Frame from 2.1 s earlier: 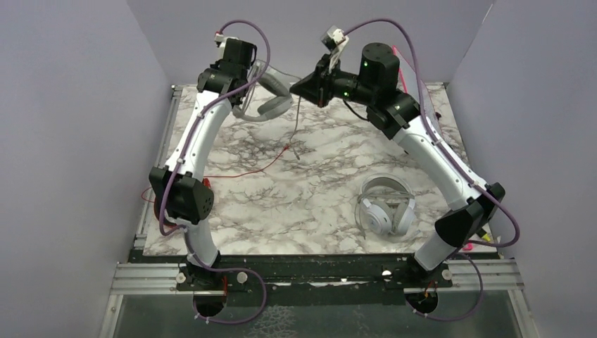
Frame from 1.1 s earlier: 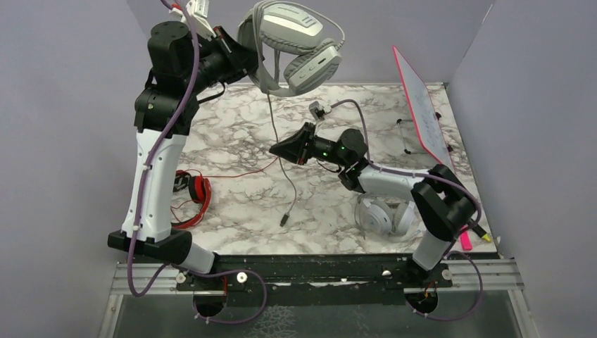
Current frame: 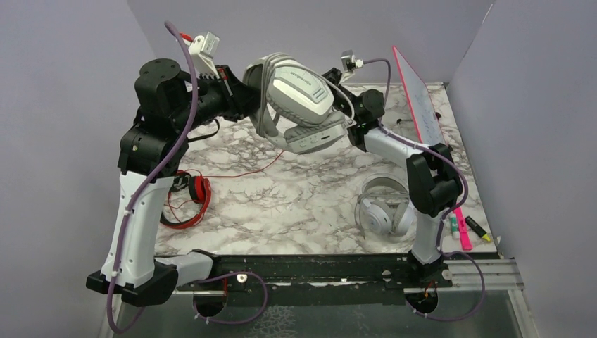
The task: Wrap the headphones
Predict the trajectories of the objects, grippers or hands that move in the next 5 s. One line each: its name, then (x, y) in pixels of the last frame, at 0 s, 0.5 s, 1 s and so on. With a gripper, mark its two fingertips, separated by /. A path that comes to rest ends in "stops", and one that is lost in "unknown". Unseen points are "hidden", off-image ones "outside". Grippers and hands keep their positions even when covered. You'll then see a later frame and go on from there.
grey headphones: (297, 103) (294, 120) (286, 119) (276, 126) (287, 117) (306, 101) (312, 94) (311, 80) stops
robot's left gripper: (268, 96)/(268, 96) (267, 110)/(267, 110) (253, 112)/(254, 112) (236, 114)/(237, 114) (240, 106)/(241, 107) (264, 103)/(264, 103) (274, 105)/(274, 105) (276, 95)/(277, 95) (274, 94)/(275, 94) stops
robot's right gripper: (293, 83)/(294, 82) (301, 65)/(302, 64) (316, 61)/(317, 61) (326, 82)/(326, 81) (312, 100)/(312, 100) (285, 107)/(285, 106) (290, 107)/(292, 107) (289, 119)/(291, 118) (292, 127)/(298, 125) (283, 139)/(296, 131) (280, 139)/(296, 128)

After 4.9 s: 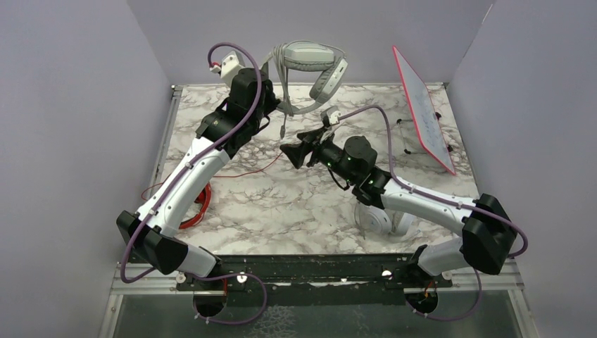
grey headphones: (307, 78) (307, 78) (306, 83) (308, 95) (320, 108) (338, 130) (364, 152) (371, 154) stops
robot's left gripper: (272, 94)/(272, 94) (271, 95)/(272, 94) (270, 97)/(271, 97) (270, 109)/(270, 109) (277, 116)/(277, 116) (293, 132)/(294, 132) (332, 154)/(332, 153) (337, 159)/(338, 159) (339, 157)/(339, 157) (334, 157)/(337, 157) (329, 156)/(338, 156)
robot's right gripper: (281, 145)/(297, 134) (280, 131)/(295, 123) (288, 124)/(303, 119) (295, 136)/(310, 131) (319, 168)/(342, 155) (343, 157)/(370, 141) (354, 157)/(382, 141) stops

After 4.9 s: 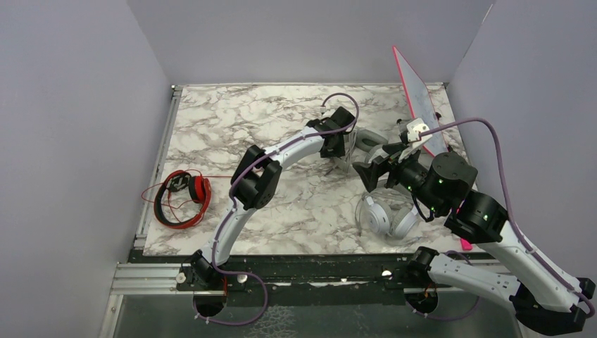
robot's left gripper: (330, 157)/(338, 156) (325, 147)/(338, 147) (317, 141)/(336, 142) (310, 152)/(326, 156) (312, 156)/(325, 158) (314, 165)/(323, 167) (317, 164)/(318, 164) (323, 150)/(324, 150) (345, 166)/(346, 166) (352, 181)/(353, 181) (341, 187)/(354, 188)

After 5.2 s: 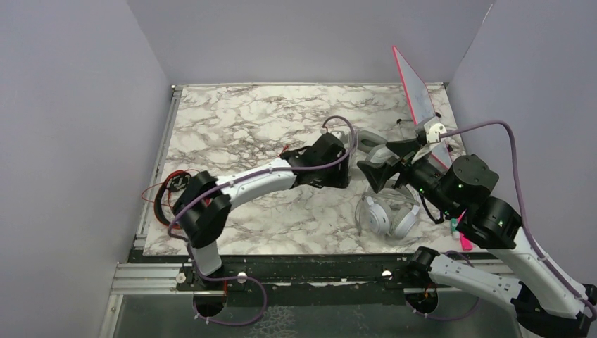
red and black headphones: (183, 199) (183, 199) (183, 199) (183, 199) (184, 192) (200, 153) (240, 109) (263, 103) (265, 85) (269, 74) (269, 69)
robot's left gripper: (332, 182)/(346, 185) (226, 158)/(252, 149) (164, 213)/(178, 188) (167, 231)/(172, 210) (176, 222)/(176, 220) (175, 176)/(175, 176) (224, 118)/(224, 118) (237, 101)/(237, 101) (241, 81)/(241, 81) (250, 77)/(250, 77) (251, 73)/(251, 73)
robot's right gripper: (358, 160)/(385, 142) (341, 177)/(363, 155) (333, 184)/(352, 160) (334, 185)/(352, 161) (330, 185)/(349, 162) (321, 180)/(341, 159) (309, 149)/(332, 132) (319, 143)/(336, 131) (331, 124)/(342, 117) (329, 140)/(338, 136) (324, 157)/(325, 149)

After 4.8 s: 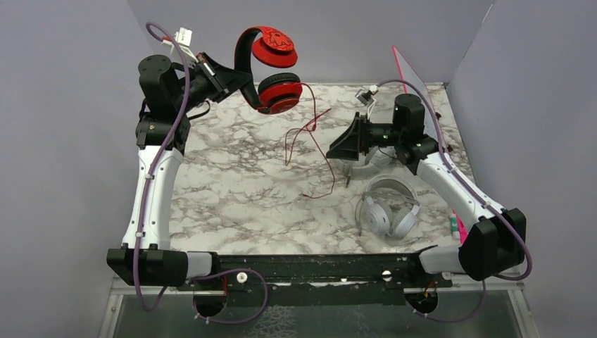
red and black headphones: (269, 70) (269, 68) (270, 69) (267, 54) (215, 19) (171, 8) (146, 17) (124, 22) (107, 19) (121, 25) (206, 41)
robot's left gripper: (251, 75)/(251, 75) (252, 73)/(252, 73) (252, 74)/(252, 74) (249, 69)/(249, 69) outside outside (100, 31)/(100, 31) (67, 41)/(67, 41) (61, 45)/(61, 45) (70, 46)/(70, 46) (179, 47)/(179, 47)
robot's right gripper: (327, 154)/(330, 147) (316, 156)/(317, 148) (309, 157)/(311, 150) (299, 158)/(300, 157) (318, 185)/(318, 185) (333, 186)/(333, 186) (366, 169)/(366, 169) (447, 148)/(447, 148) (533, 155)/(533, 155) (577, 148)/(579, 149) (339, 129)/(340, 129)

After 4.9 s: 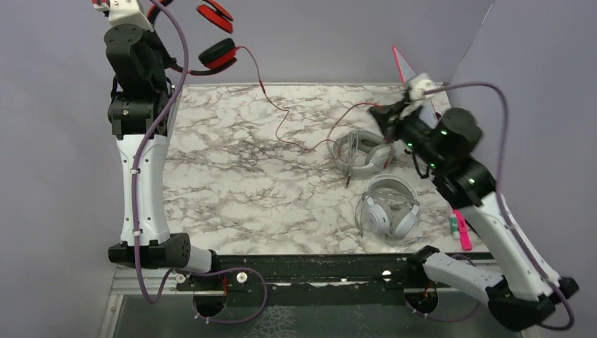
red and black headphones: (196, 34) (247, 71) (256, 70) (260, 60) (262, 50) (264, 40) (264, 34) (266, 58) (291, 132) (298, 176) (282, 169)
robot's left gripper: (152, 39)/(152, 39) (218, 70)/(218, 70) (229, 70)/(229, 70) (233, 60)/(233, 60) (237, 48)/(237, 48) (241, 43)/(241, 43) (242, 39)/(242, 39) (244, 37)/(244, 37) (282, 122)/(282, 122) (278, 166)/(278, 166) (253, 159)/(253, 159)
robot's right gripper: (371, 107)/(372, 107) (311, 173)/(313, 171) (316, 164)/(334, 149) (306, 152)/(321, 137) (300, 166)/(307, 148) (296, 174)/(298, 159) (292, 165)/(294, 149) (292, 145)/(292, 145) (307, 105)/(308, 104) (312, 96)/(312, 96) (314, 84)/(315, 83)

